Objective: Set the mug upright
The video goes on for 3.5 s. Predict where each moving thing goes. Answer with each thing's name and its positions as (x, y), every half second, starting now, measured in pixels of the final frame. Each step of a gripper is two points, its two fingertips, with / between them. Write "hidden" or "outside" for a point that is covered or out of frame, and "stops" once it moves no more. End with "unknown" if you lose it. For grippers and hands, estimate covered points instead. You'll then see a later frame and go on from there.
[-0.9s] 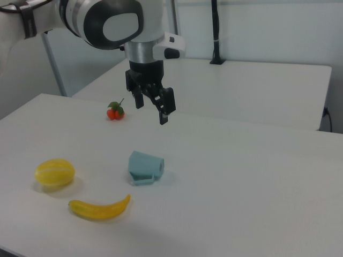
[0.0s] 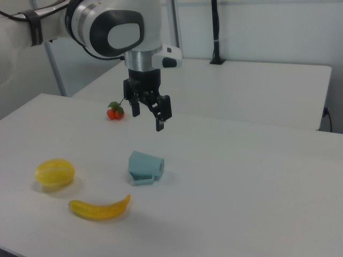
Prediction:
light blue mug: (146, 167) (146, 167) (146, 167) (146, 167) (146, 167) (143, 163) (141, 158) (146, 158)
black robot gripper: (136, 116)/(159, 130) (125, 126)/(147, 131) (114, 136)/(136, 133) (117, 145)/(136, 140) (127, 153)/(143, 152) (137, 154)/(147, 153) (144, 149)/(150, 150) (147, 144)/(161, 147)

